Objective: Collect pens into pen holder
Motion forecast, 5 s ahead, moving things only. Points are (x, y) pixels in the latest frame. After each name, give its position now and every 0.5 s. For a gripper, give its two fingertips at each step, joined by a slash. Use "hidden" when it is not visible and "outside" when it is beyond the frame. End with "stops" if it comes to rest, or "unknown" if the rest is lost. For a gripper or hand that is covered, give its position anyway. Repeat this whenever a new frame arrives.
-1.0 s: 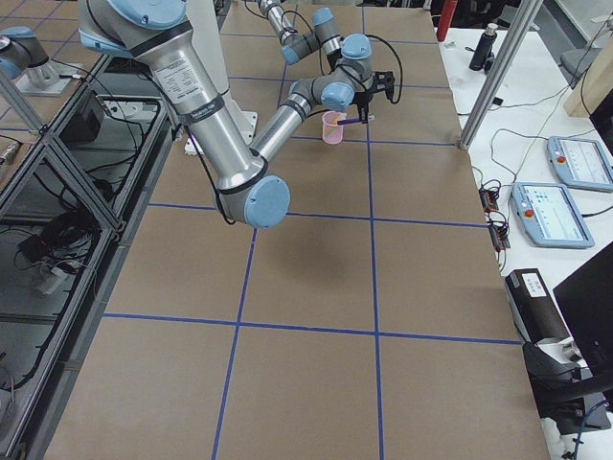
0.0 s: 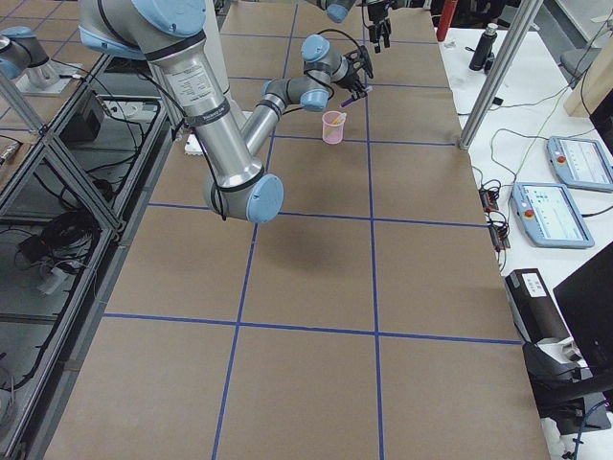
purple pen: (356, 98) (350, 99) (346, 102) (342, 105) (340, 108) (338, 111) (333, 120) stops
robot's left gripper: (384, 52)/(375, 57) (387, 44)/(378, 50) (386, 44)/(378, 50) (384, 44)/(376, 50) (384, 44)/(376, 50) (384, 44)/(376, 51) (384, 44)/(376, 51) (389, 32)/(381, 40) (386, 23)/(379, 32) (384, 3)/(380, 13) outside
robot's right gripper: (362, 92)/(363, 96) (357, 93)/(359, 97) (351, 96)/(353, 99) (348, 99)/(350, 102) (346, 103)/(347, 106) (344, 103)/(345, 106) (340, 91)/(346, 104) (344, 84)/(352, 102) (362, 105)/(364, 126) (377, 164)/(379, 188) (375, 249)/(383, 279)

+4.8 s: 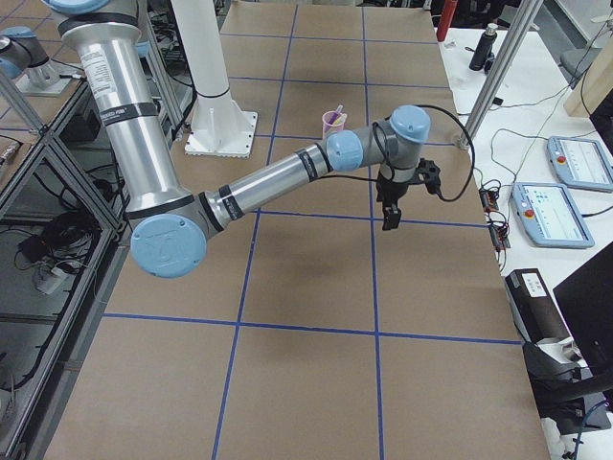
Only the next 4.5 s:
robot's left gripper: outside/(375, 3) outside outside/(347, 4) stops
robot's right gripper: (380, 219)/(387, 246) (366, 268)/(373, 299) (352, 285)/(356, 318) (351, 287)/(354, 321) (352, 287)/(355, 322) (346, 286)/(348, 320) (334, 294)/(335, 329) (338, 291)/(338, 325) stops

